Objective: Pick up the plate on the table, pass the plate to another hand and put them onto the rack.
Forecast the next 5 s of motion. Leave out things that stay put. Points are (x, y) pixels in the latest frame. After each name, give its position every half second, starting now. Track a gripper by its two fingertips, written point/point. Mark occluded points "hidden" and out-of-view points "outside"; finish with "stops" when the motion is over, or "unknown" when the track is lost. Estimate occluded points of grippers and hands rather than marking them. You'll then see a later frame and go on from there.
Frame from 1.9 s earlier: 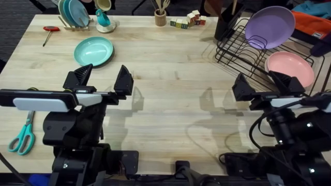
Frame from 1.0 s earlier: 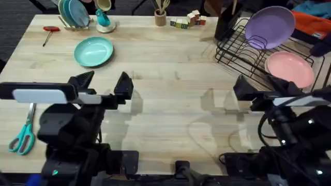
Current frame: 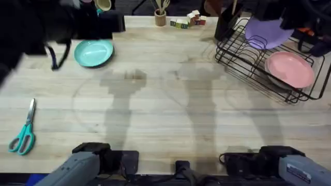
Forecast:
teal plate: (94, 51) (94, 51) (94, 51) (94, 51) (94, 51) (94, 51) (94, 51) (94, 51) (94, 51) (95, 52) (98, 57)
robot's left gripper: (80, 23)/(114, 23) (78, 14)/(113, 15) (63, 18)/(98, 16) (37, 40)/(68, 31) (43, 50)/(67, 38) (61, 61)/(79, 49) (66, 64)/(82, 53) (71, 64)/(83, 57) (76, 61)/(83, 58) (80, 61)/(80, 61) (80, 66)/(80, 66)
robot's right gripper: (263, 0)/outside outside (255, 5)/(287, 5) (254, 10)/(285, 10) stops

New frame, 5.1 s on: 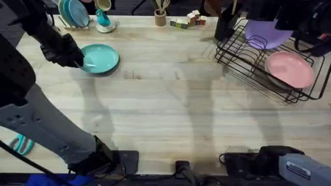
teal plate: (98, 58) (92, 58) (87, 52) (105, 45) (130, 45) (136, 42) (137, 40) (140, 40) (144, 40) stops
robot's left gripper: (79, 64)/(79, 64) (70, 57)/(70, 57) (59, 48)/(59, 48) (82, 37)/(82, 37) (111, 35)/(111, 35) (112, 35)/(113, 35) (113, 35)/(113, 35) (118, 34)/(118, 34) (120, 34)/(120, 34) stops
robot's right gripper: (254, 8)/(284, 11) (255, 5)/(286, 8) (255, 4)/(286, 7) outside outside (188, 13)/(214, 7) (179, 20)/(204, 19) (175, 27)/(197, 31) (171, 29)/(191, 37) (158, 33)/(178, 40) (156, 36)/(175, 43)

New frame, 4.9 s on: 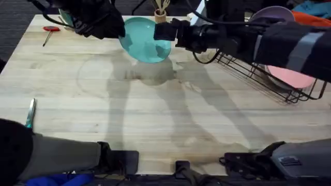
teal plate: (145, 40) (145, 40) (143, 40) (149, 44) (168, 36) (197, 19) (251, 6) (279, 6) (290, 15) (281, 23) (275, 28)
robot's left gripper: (120, 34)/(121, 34) (121, 34)/(121, 34) (119, 34)/(119, 34) (111, 39)/(129, 28) (109, 42)/(132, 27) (95, 36)/(119, 18) (95, 36)/(119, 18) (95, 34)/(118, 15) stops
robot's right gripper: (157, 34)/(176, 42) (159, 42)/(172, 47) (165, 44)/(165, 44) (170, 42)/(170, 42) (179, 35)/(179, 35) outside outside outside outside outside (291, 1)/(291, 1)

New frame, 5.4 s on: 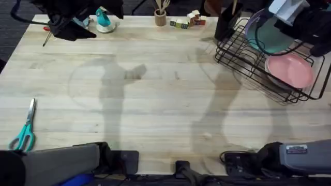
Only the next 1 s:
robot's right gripper: (281, 13)/(281, 13) (269, 19)/(283, 1) (276, 8)/outside

